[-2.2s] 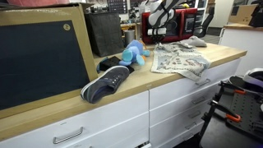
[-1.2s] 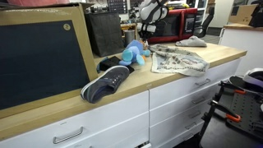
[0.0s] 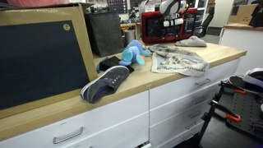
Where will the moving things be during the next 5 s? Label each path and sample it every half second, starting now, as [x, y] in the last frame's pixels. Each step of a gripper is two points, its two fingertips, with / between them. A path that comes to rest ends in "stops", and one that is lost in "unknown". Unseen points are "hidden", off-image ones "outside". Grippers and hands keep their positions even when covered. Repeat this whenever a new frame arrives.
gripper: [175, 39]/[165, 41] [178, 42]/[169, 44] [174, 47]/[169, 47] [170, 46]/[170, 46] [170, 44]/[170, 44] [171, 42]/[171, 42] [168, 48]/[168, 48] [166, 47]/[166, 47] [168, 46]/[168, 46] [171, 45]/[171, 45] [174, 44]/[170, 44]

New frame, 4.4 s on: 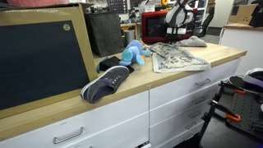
gripper: [171, 45]/[171, 45] [173, 44]/[170, 44] [179, 39]/[171, 40] [181, 38]/[171, 39] [189, 42]/[179, 44] [196, 45]/[186, 47] [201, 50]/[192, 51] [206, 52]/[197, 53] [207, 54]/[200, 56] [203, 56]/[201, 57] [203, 58]/[203, 58]

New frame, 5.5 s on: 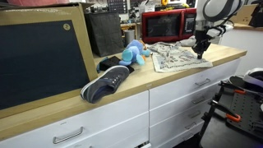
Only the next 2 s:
gripper: [200, 58]/[199, 58] [202, 57]/[202, 57] [204, 58]/[204, 58] [202, 56]/[201, 57] [194, 38]/[188, 39]

